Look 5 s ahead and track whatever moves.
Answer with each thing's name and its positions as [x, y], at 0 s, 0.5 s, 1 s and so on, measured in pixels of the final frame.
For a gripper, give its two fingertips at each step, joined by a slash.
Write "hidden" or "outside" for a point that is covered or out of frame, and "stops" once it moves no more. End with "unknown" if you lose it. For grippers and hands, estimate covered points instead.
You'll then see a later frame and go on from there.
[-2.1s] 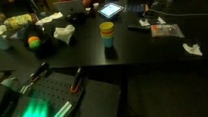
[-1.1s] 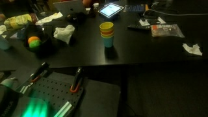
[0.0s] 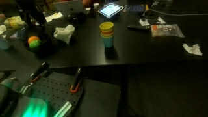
green lime: [35, 45] [35, 45] [36, 44] [36, 44] [35, 45] [34, 42] [34, 40] [35, 31] [45, 23] [57, 15] [67, 15]
orange fruit: [34, 41] [34, 41] [34, 41] [34, 41] [34, 41] [37, 38] [42, 37] [42, 31] [52, 22] [64, 13] [74, 13]
black bowl: [38, 42] [38, 42] [38, 42] [38, 42] [38, 42] [38, 40] [39, 40] [38, 33] [48, 25] [61, 17] [72, 17]
black bowl: [38, 44] [38, 44] [39, 44] [39, 44] [39, 44] [39, 42] [39, 41] [39, 35] [49, 27] [62, 19] [72, 19]
gripper: [44, 30]/[32, 29] [45, 37]/[34, 36] [48, 40]/[36, 40] [50, 39]/[38, 38] [52, 40]/[44, 39] [50, 39]/[48, 39] [49, 39]/[48, 39] [48, 33]/[48, 33] [52, 21]/[52, 21] [69, 14]/[68, 14] [81, 12]/[80, 12]

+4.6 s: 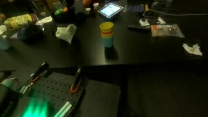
green lime: [59, 13] [70, 15] [71, 16] [70, 16] [62, 19] [59, 19] [62, 17] [62, 19] [61, 21] [61, 18] [61, 20]
orange fruit: [66, 11] [76, 13] [77, 13] [76, 12] [67, 13] [62, 12] [63, 9] [63, 12] [62, 14] [61, 10] [60, 13]
black bowl: [64, 15] [73, 18] [75, 18] [75, 17] [67, 19] [64, 17] [66, 14] [66, 15] [66, 16] [66, 13] [65, 14]
black bowl: [64, 17] [74, 20] [76, 19] [75, 19] [68, 20] [65, 18] [68, 14] [67, 16] [67, 17] [67, 13] [66, 14]
gripper: [72, 12]/[72, 12] [82, 14]/[82, 14] [85, 18]/[84, 18] [82, 11]/[81, 11] [72, 10]/[71, 11] [65, 5]/[64, 6] [66, 1]/[66, 2] outside [63, 5]/[63, 6] [61, 0]/[61, 1] [61, 4]/[61, 5]

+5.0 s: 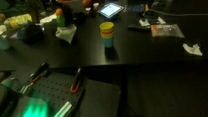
green lime: [61, 20] [61, 25] [61, 27] [62, 26] stops
orange fruit: [60, 13] [61, 17] [62, 21] [62, 24] stops
black bowl: [65, 14] [66, 13] [66, 12] [69, 11] [76, 10] [84, 16] [85, 26] [84, 29] [85, 30] [87, 31] [86, 32]
black bowl: [66, 14] [67, 12] [68, 11] [70, 10] [78, 10] [85, 16] [86, 26] [85, 30] [86, 31] [88, 32] [87, 33]
gripper: [61, 4]/[61, 5] [60, 3]/[60, 4] outside outside outside [82, 6]/[82, 7] [87, 18]/[87, 19] [86, 26]/[85, 26] [89, 27]/[89, 27] [91, 30]/[91, 30] [89, 31]/[89, 31]

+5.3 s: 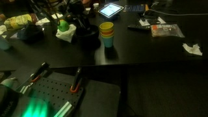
gripper: [90, 33]/[89, 32] [90, 31]/[86, 29] [89, 31]/[85, 29] [86, 36]/[83, 33] [88, 37]/[86, 33] [90, 38]/[90, 35] [89, 36]/[89, 35] [88, 37]/[87, 34] [88, 37]/[87, 34] [88, 33]/[87, 33] [86, 31]/[85, 31]

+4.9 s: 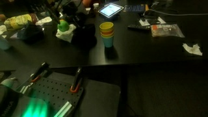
black bowl: [84, 32] [84, 29] [85, 22] [81, 19] [70, 24] [62, 32] [56, 41] [55, 43] [56, 44] stops
gripper: [86, 31]/[86, 31] [86, 25]/[86, 25] [87, 19]/[87, 19] [86, 14]/[86, 14] [76, 17]/[75, 17] [71, 23]/[71, 24] [67, 36]/[66, 36] [66, 41]/[65, 41] [69, 40]/[68, 40] [78, 33]/[70, 33] [91, 17]/[81, 20]

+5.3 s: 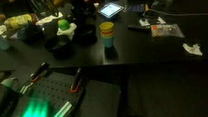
stack of yellow and orange cups: [107, 32] [107, 32] [107, 32] [107, 32] [107, 32] [107, 32] [106, 34] [100, 27] [92, 20] [85, 13] [80, 18]
blue cup: [108, 41] [108, 41] [108, 41] [108, 41] [108, 41] [108, 41] [108, 42] [107, 43] [105, 43] [103, 44] [103, 44]
gripper: [95, 19]/[85, 22] [105, 17]/[94, 19] [109, 21]/[98, 22] [108, 28]/[99, 29] [108, 31]/[99, 31] [107, 32]/[103, 32] [104, 35]/[103, 35] [96, 31]/[95, 31] [89, 18]/[88, 19] [81, 13]/[80, 14] [76, 18]/[75, 18]

